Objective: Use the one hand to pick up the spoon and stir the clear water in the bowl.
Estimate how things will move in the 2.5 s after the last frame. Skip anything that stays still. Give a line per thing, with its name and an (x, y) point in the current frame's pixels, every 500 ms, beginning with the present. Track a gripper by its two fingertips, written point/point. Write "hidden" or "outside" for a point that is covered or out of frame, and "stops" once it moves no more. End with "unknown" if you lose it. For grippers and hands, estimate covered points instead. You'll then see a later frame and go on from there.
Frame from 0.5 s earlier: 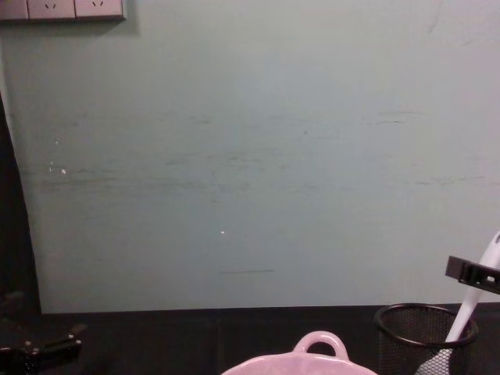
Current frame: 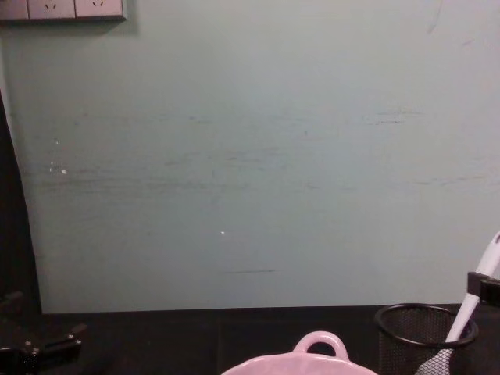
robot's right gripper: (472, 282)/outside outside outside outside stops

